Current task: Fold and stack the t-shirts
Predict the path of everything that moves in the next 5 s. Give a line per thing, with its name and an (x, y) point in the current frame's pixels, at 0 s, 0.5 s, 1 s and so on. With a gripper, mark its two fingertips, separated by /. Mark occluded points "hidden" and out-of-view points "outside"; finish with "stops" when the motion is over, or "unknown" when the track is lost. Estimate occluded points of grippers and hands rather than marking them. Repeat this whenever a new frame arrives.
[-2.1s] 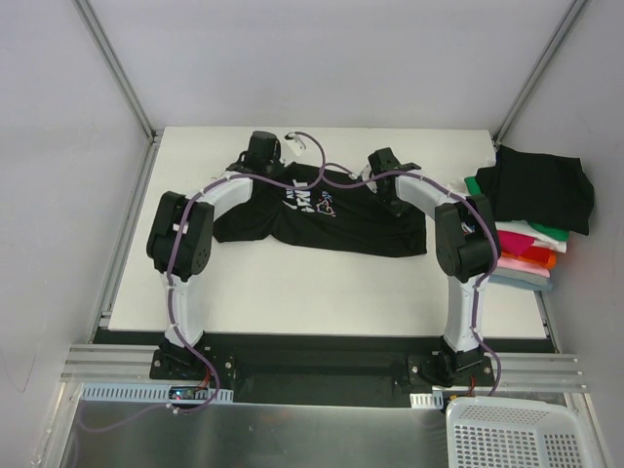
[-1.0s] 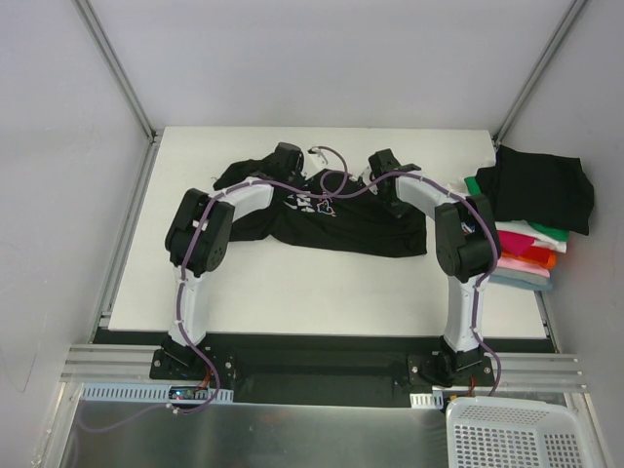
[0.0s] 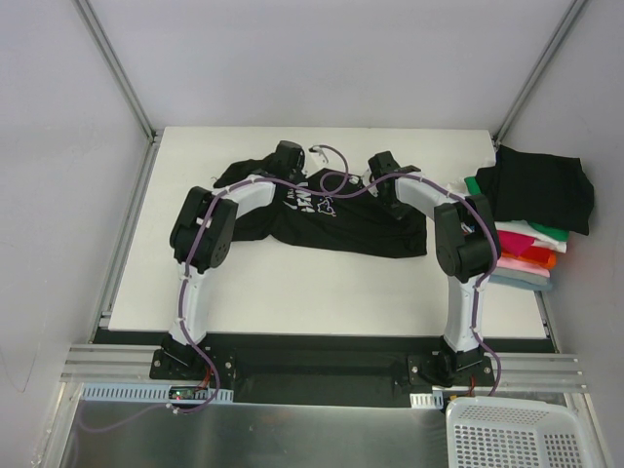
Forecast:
robot's left gripper: (285, 176)/(285, 176) (276, 158)/(276, 159) (261, 155)/(261, 156) (238, 154)/(238, 154) (228, 174)/(228, 174) (225, 186)/(226, 186) (221, 197)/(221, 198) (216, 198)/(223, 209) (205, 182)/(223, 207) (199, 169)/(226, 195) (221, 175)/(244, 200)
robot's right gripper: (406, 214)/(406, 214) (411, 201)/(411, 201) (415, 205)/(415, 205) (423, 212)/(423, 212) (428, 220)/(428, 220) (425, 232)/(425, 232) (426, 244)/(426, 244) (426, 244)/(429, 241) (421, 247)/(435, 228) (409, 238)/(424, 217) (400, 232)/(421, 207)

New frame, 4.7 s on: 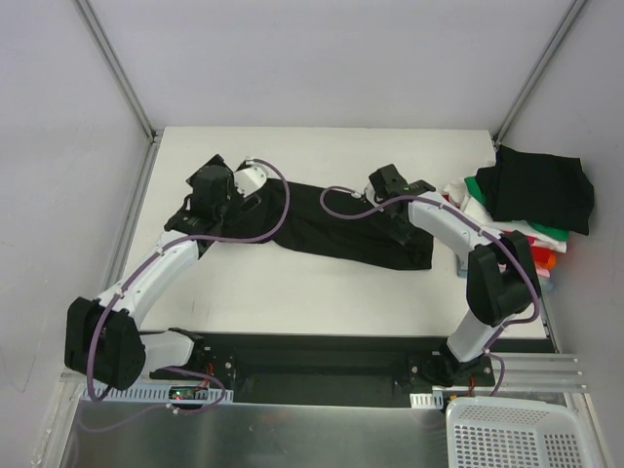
robot's left gripper: (206, 174)/(231, 200) (227, 168)/(250, 193) (236, 177)/(258, 201) (239, 192)/(260, 215) (243, 202)/(263, 224) (244, 203)/(263, 225) (243, 205)/(263, 226) (242, 203)/(263, 224) (239, 189)/(261, 208) (241, 181)/(263, 200) (245, 171)/(267, 190)
robot's right gripper: (408, 235)/(424, 214) (396, 234)/(418, 211) (389, 245)/(410, 225) (389, 251)/(410, 233) (392, 257)/(412, 239) (391, 257)/(411, 240) (390, 262)/(409, 241) (387, 267)/(405, 244) (378, 281)/(393, 255) (367, 294)/(378, 265) (351, 303)/(358, 273)

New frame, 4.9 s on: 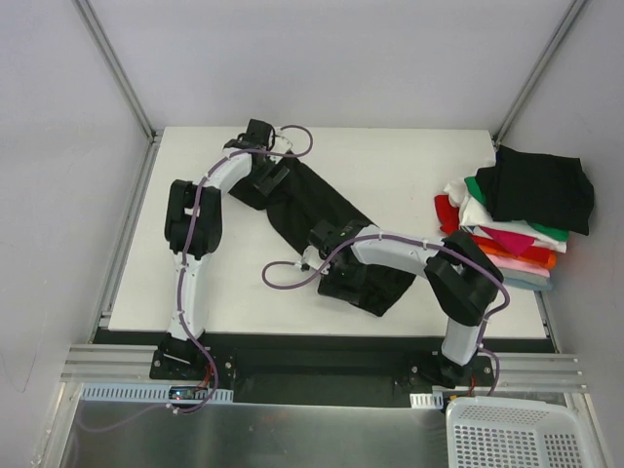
robot's left gripper: (244, 173)/(266, 192) (255, 164)/(275, 185) (262, 155)/(280, 177) (272, 143)/(288, 167) (289, 138)/(301, 164) (290, 135)/(302, 161) (291, 133)/(303, 159) (293, 130)/(305, 156) (285, 108)/(302, 136) (261, 138)/(280, 165) (245, 154)/(264, 180)
robot's right gripper: (354, 301)/(362, 271) (339, 308)/(344, 277) (322, 313)/(325, 281) (310, 312)/(311, 280) (307, 314)/(307, 282) (304, 314)/(303, 282) (297, 313)/(295, 281) (293, 315)/(289, 282) (299, 301)/(294, 267) (315, 296)/(309, 262) (336, 310)/(331, 276)

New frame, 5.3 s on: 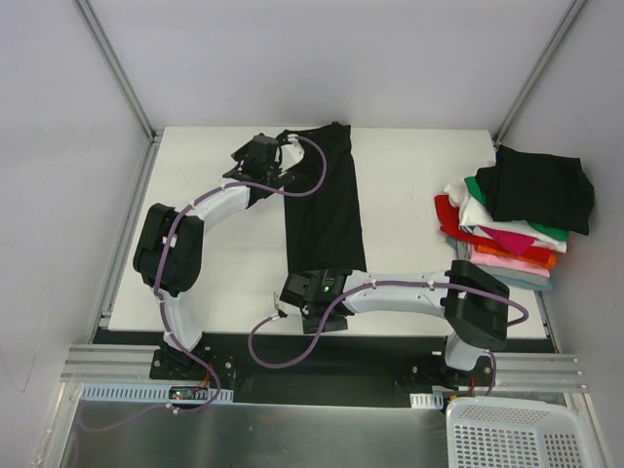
robot's left gripper: (245, 155)/(264, 180) (246, 154)/(266, 179) (250, 159)/(270, 184) (254, 165)/(273, 189) (253, 168)/(272, 193) (251, 165)/(271, 190) stops
robot's right gripper: (339, 316)/(335, 281) (336, 318)/(333, 284) (334, 314)/(332, 281) (336, 305)/(333, 272) (336, 300)/(335, 268) (336, 301)/(335, 269) (335, 302)/(334, 272) (334, 312)/(331, 284) (334, 309)/(333, 281) (335, 303)/(335, 276) (335, 301)/(336, 274)

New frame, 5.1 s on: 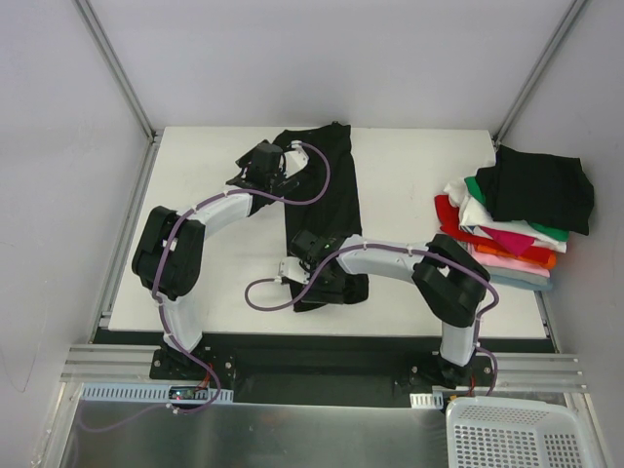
black t-shirt with white print: (325, 218) (325, 218) (325, 218) (328, 241) (329, 247) (329, 241) (329, 233) (329, 228) (328, 225) (328, 222) (329, 219)
robot's left gripper: (250, 160)/(270, 186) (250, 160)/(270, 185) (249, 165)/(269, 190) (249, 167)/(268, 192) (248, 171)/(268, 195) stops
robot's right gripper: (335, 301)/(336, 275) (337, 295)/(337, 286) (337, 289)/(337, 287) (344, 319)/(344, 317) (344, 324)/(343, 323) (339, 298)/(339, 297) (341, 278)/(341, 277) (342, 269)/(341, 267) (339, 260)/(339, 258) (337, 250)/(337, 249) (340, 244)/(340, 240)

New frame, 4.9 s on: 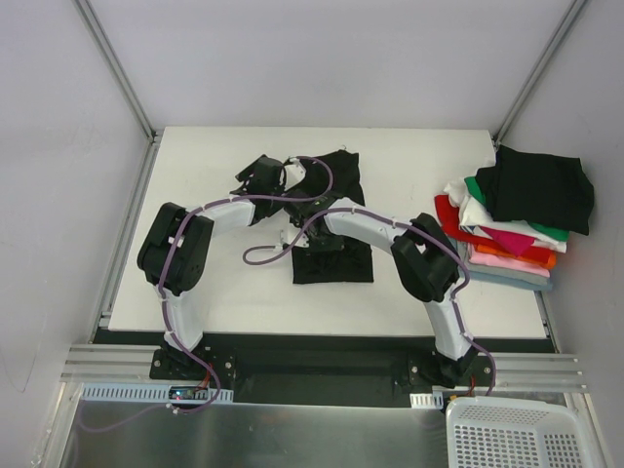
robot's left gripper: (249, 175)/(268, 199) (249, 175)/(268, 199) (249, 175)/(268, 199) (251, 171)/(271, 194) (248, 169)/(269, 192) (227, 163)/(250, 184) (228, 164)/(250, 186) (228, 169)/(249, 191) stops
robot's right gripper: (340, 245)/(340, 244) (338, 238)/(337, 226) (341, 223)/(340, 210) (351, 217)/(352, 204) (349, 252)/(350, 238) (332, 275)/(332, 259) (325, 275)/(324, 261) (320, 264)/(320, 264) (317, 240)/(317, 240) (310, 221)/(310, 220) (312, 227)/(311, 207)

